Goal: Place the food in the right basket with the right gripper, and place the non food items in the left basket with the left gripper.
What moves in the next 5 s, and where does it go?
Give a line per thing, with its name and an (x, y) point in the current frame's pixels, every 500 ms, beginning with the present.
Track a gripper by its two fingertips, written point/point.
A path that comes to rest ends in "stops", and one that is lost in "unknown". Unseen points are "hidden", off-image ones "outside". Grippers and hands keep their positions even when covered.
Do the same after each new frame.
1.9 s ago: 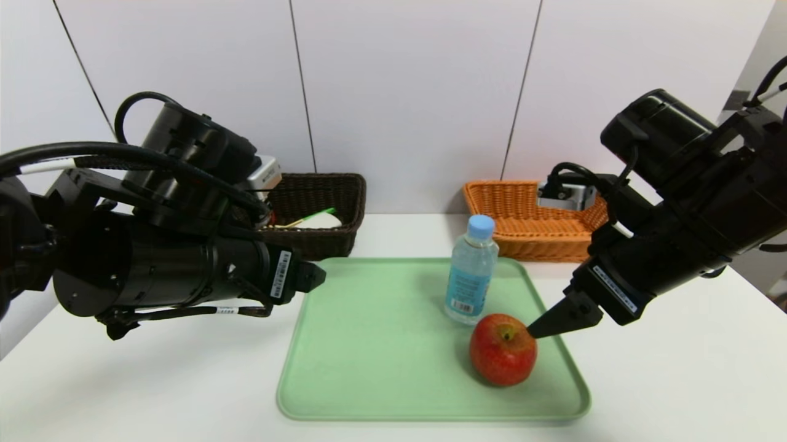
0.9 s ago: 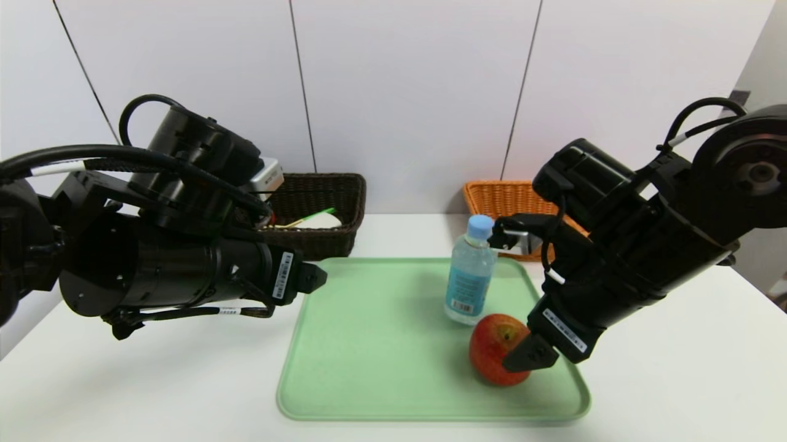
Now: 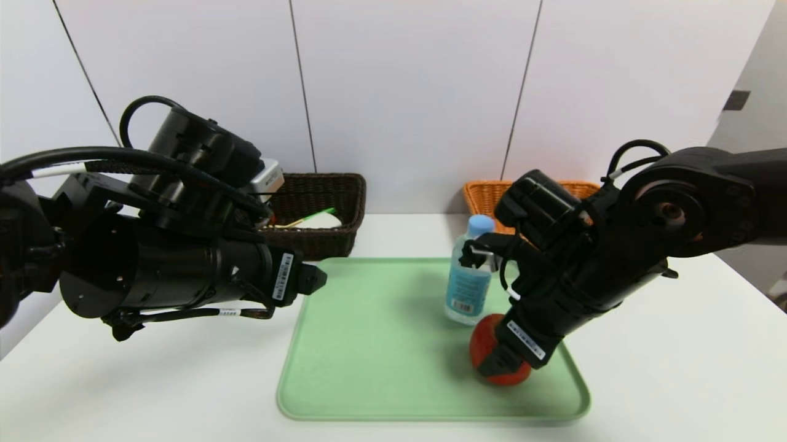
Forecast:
red apple: (503, 350) (504, 348) (520, 328) (556, 274) (551, 235) (546, 196) (540, 181) (535, 205) (537, 214) stops
robot's right gripper: (489, 374)/(523, 323) (492, 369)/(517, 333) (501, 358)/(525, 321) (555, 287)/(585, 256) (583, 184)/(622, 168) (547, 171)/(583, 162) (528, 182)/(560, 174) (522, 198)/(560, 189) (534, 186)/(578, 176) (548, 195)/(599, 181) (551, 237)/(603, 212)

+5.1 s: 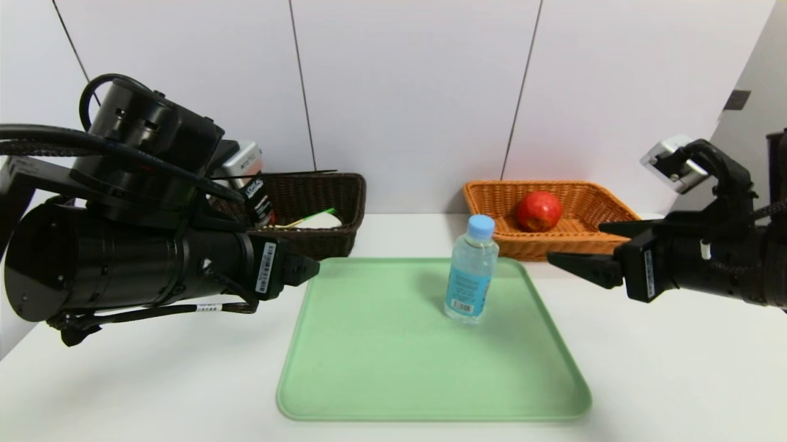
water bottle with blue cap: (471, 271) (471, 271) (471, 271) (471, 271) (471, 271) (471, 271) (471, 270) (473, 263) (478, 237) (515, 175) (567, 142)
robot's right gripper: (556, 253)/(607, 226) (546, 310)/(586, 268) (508, 301)/(548, 261) (478, 286)/(518, 248) (468, 290)/(506, 254) (449, 280)/(487, 244) (444, 274)/(481, 239) (452, 260)/(473, 242) (457, 239)/(476, 223) (478, 173)/(500, 161) (551, 120)/(575, 113)

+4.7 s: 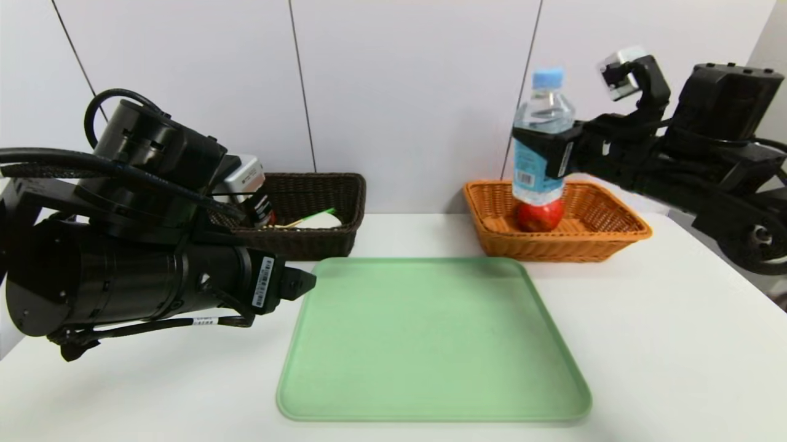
red apple: (540, 211) (540, 211) (540, 211) (540, 211) (540, 211) (539, 211) (539, 211) (536, 211) (523, 212) (509, 223) (508, 223)
water bottle with blue cap: (542, 139) (588, 145) (595, 156) (592, 169) (589, 181) (586, 187) (583, 191) (578, 193) (555, 198) (534, 216) (532, 217)
robot's left gripper: (238, 264)/(311, 278) (241, 262)/(313, 275) (246, 263)/(317, 276) (250, 266)/(320, 280) (258, 265)/(327, 279) (258, 266)/(327, 279) (258, 265)/(327, 279) (258, 265)/(326, 279) (258, 266)/(326, 280) (257, 265)/(325, 278) (246, 242)/(317, 251)
robot's right gripper: (516, 136)/(539, 127) (572, 126)/(597, 120) (591, 153)/(615, 148) (588, 164)/(611, 160) (578, 172)/(599, 168) (571, 179)/(592, 175) (570, 182)/(591, 178) (567, 184)/(593, 180) (561, 190)/(598, 183) (589, 178)/(634, 171) (633, 152)/(685, 150)

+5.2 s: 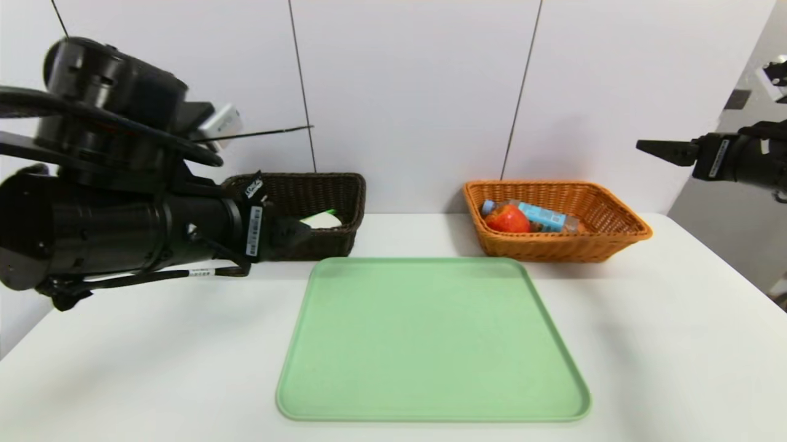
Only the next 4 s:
robot's left gripper: (229, 218)/(303, 225) (111, 202)/(200, 199) outside/(82, 234) outside outside outside outside outside outside
robot's right gripper: (650, 147)/(704, 145) (726, 177)/outside outside outside outside outside outside outside outside

